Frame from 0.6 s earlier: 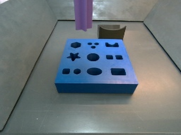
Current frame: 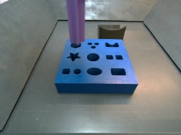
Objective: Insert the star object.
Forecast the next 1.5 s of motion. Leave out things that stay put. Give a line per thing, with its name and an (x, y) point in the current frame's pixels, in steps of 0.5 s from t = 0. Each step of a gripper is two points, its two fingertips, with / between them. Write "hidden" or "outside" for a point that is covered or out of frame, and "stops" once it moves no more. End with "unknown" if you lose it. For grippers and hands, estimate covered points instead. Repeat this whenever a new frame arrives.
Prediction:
purple star peg: (76, 17) (73, 27) (70, 33) (71, 36)
robot gripper: outside (62, 19)/(80, 19) (60, 24)/(77, 25) (61, 27)/(78, 29)

